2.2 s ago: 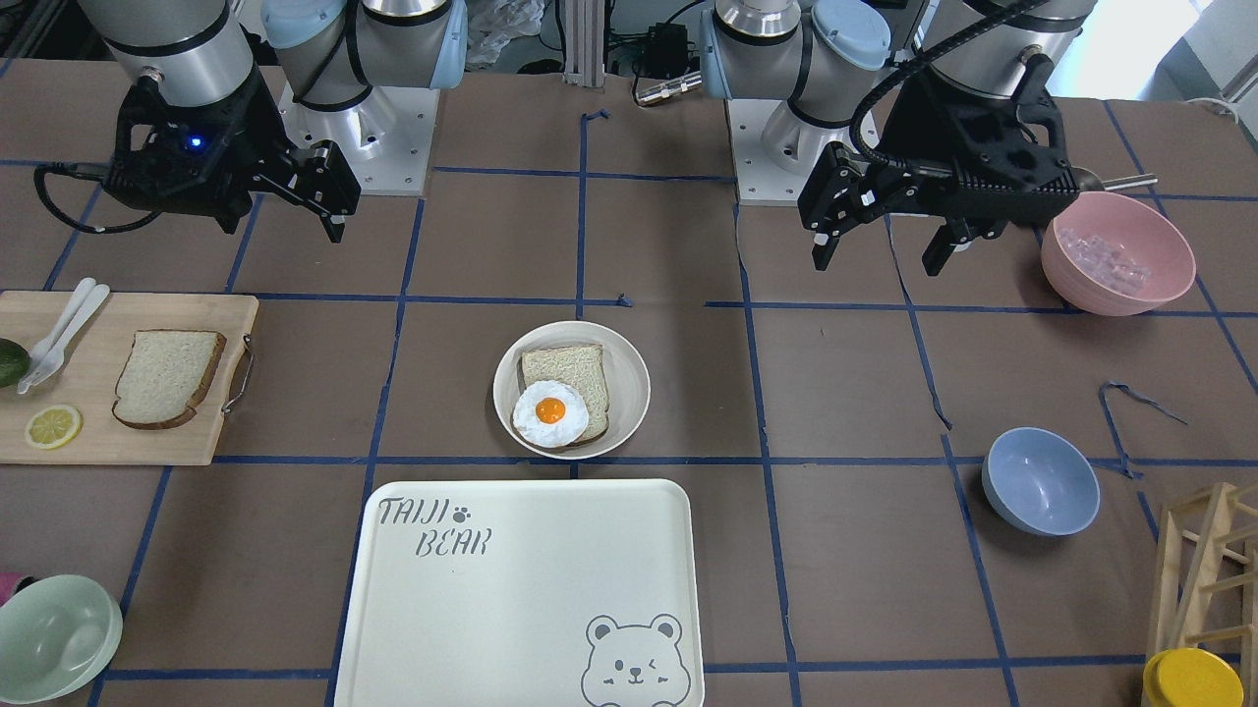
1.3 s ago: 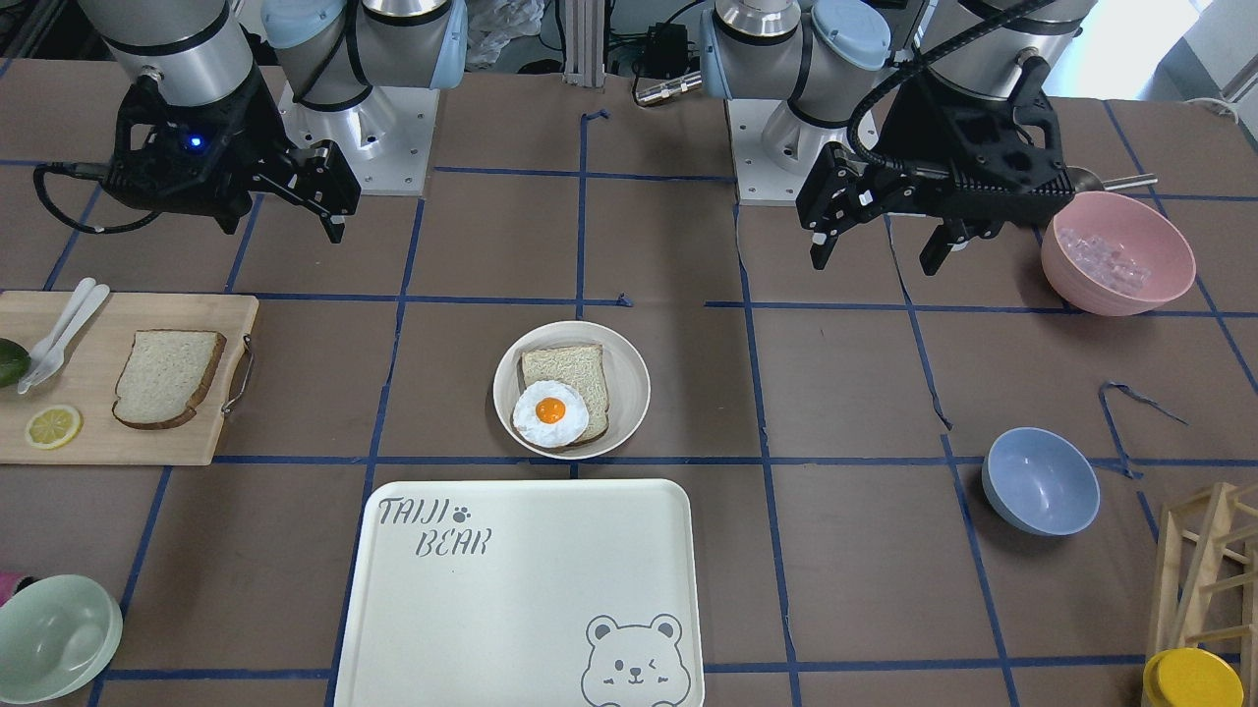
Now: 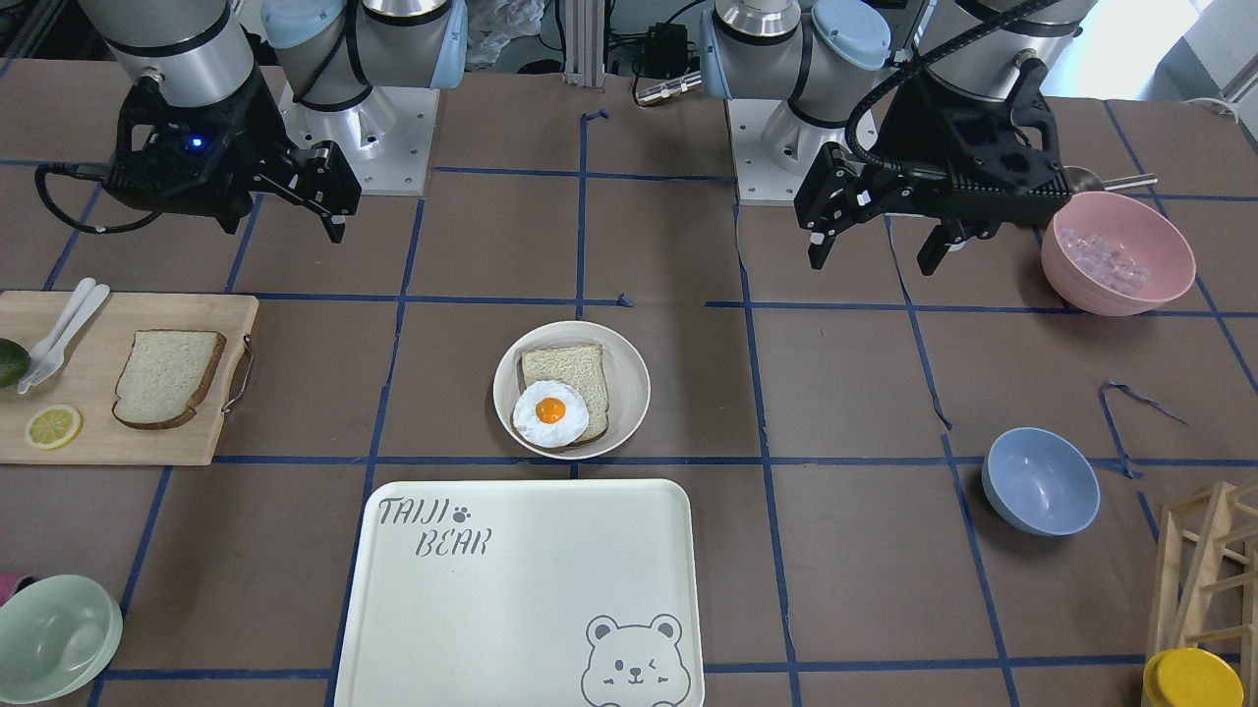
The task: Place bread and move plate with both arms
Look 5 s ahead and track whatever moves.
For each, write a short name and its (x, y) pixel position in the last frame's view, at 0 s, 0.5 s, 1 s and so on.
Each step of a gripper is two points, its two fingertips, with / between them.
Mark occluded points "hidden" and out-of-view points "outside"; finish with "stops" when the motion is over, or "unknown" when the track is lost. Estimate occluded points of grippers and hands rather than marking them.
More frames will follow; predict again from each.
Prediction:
robot's right gripper: (336, 236)/(240, 227) (336, 236)/(240, 227) (334, 242)/(239, 233) (267, 264)/(174, 246) (178, 343)/(112, 315) (176, 397)/(131, 373) (189, 422)/(144, 401) (188, 424)/(144, 402) (188, 421)/(154, 404) (185, 418)/(168, 408) (181, 416)/(174, 412)

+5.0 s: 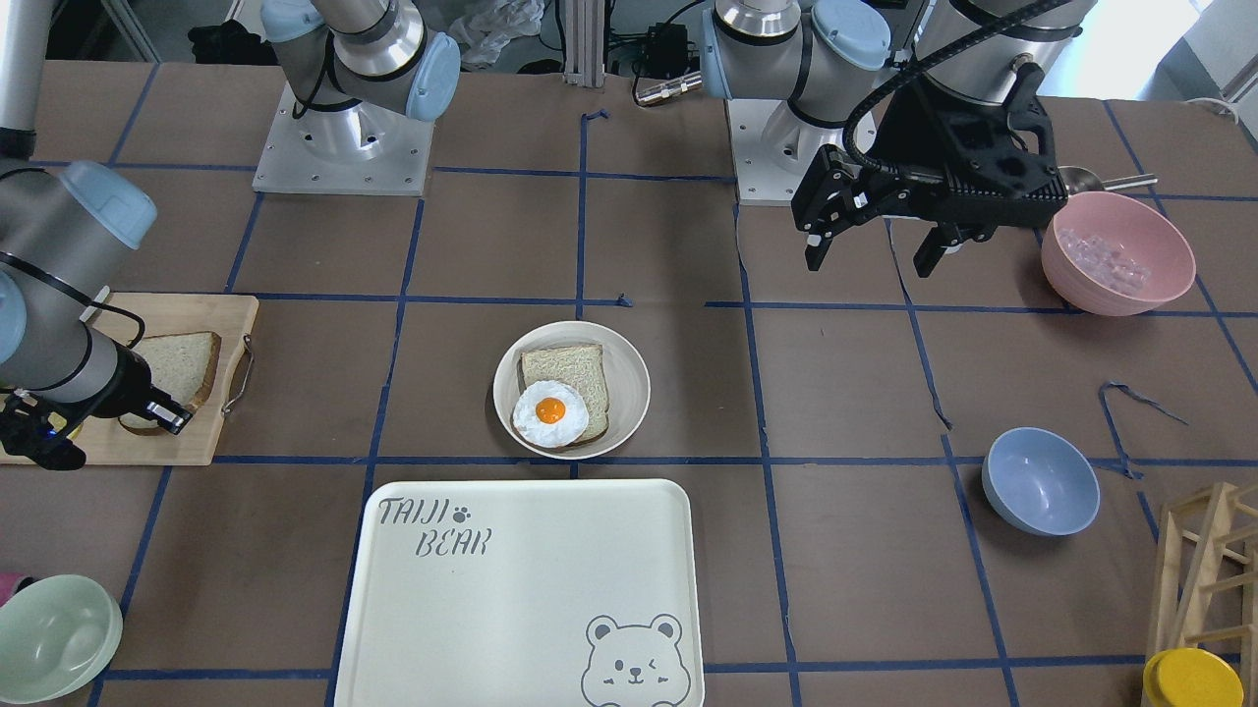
bread slice with dark crust: (167, 379) (164, 379) (237, 371) (320, 361) (406, 357) (495, 361) (548, 368) (548, 380) (548, 392) stops
robot's right gripper: (182, 417)/(175, 413) (170, 409)/(164, 405) (148, 382)/(143, 379) (240, 379)/(236, 374) (419, 375)/(415, 370) (520, 380)/(516, 375) (541, 373)/(537, 369) (542, 385)/(538, 380) (550, 398)/(545, 393) (584, 415)/(543, 370) (567, 412)/(506, 367)

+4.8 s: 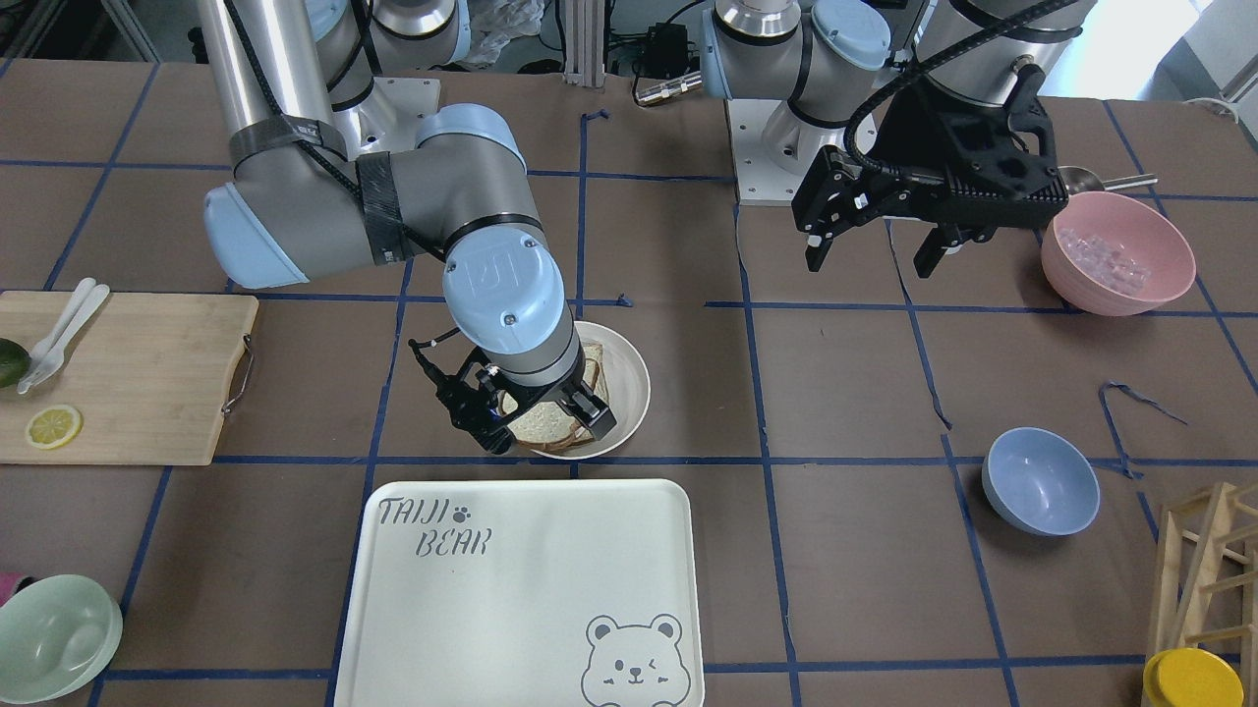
bread slice with dark crust: (548, 397) (548, 397) (548, 397) (548, 397) (548, 397) (548, 397) (548, 397) (548, 397) (544, 399) (534, 403) (523, 414)
robot's left gripper: (913, 271)/(814, 266) (915, 271)/(815, 266) (883, 290)/(791, 287) (785, 343)/(708, 340) (713, 361)/(643, 359) (700, 369)/(634, 370) (686, 377)/(628, 380) (664, 377)/(627, 381) (647, 380)/(631, 381) (631, 380)/(628, 380) (624, 388)/(621, 388)
robot's right gripper: (587, 415)/(538, 365) (511, 401)/(437, 366) (391, 348)/(297, 333) (371, 321)/(271, 314) (329, 288)/(229, 282) (320, 274)/(219, 268) (334, 252)/(235, 247) stops

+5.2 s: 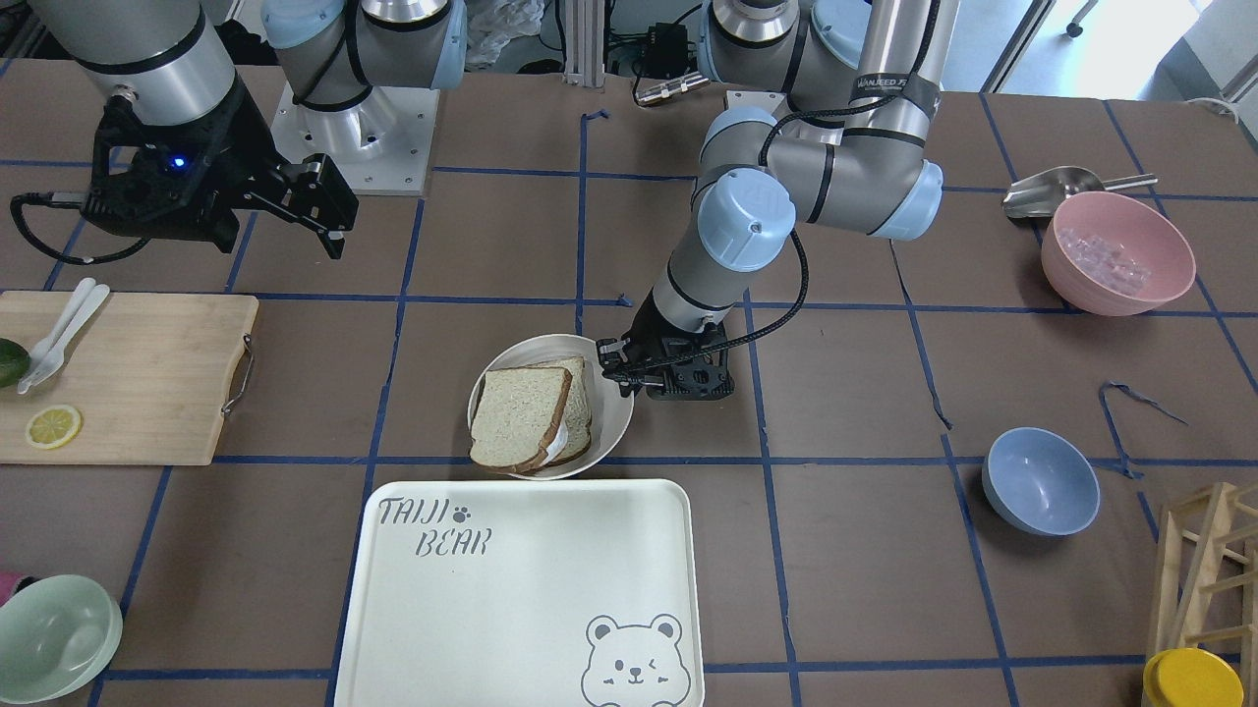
bread slice with dark crust: (519, 418) (499, 489) (479, 560) (484, 604) (494, 627) stops
round white plate: (550, 405) (534, 476) (517, 547) (519, 589) (525, 611) stops
pale bread slice: (543, 409) (526, 480) (509, 551) (513, 591) (519, 611) stops
fried egg: (529, 432) (511, 508) (494, 585) (498, 626) (505, 646) stops
robot's left gripper: (626, 391)/(624, 391) (624, 424)/(621, 424) (609, 518)/(605, 518) (610, 577)/(607, 578) (613, 583)/(609, 584) (639, 568)/(594, 578) (751, 476)/(670, 481) (886, 342)/(785, 337) (898, 275)/(796, 268) stops

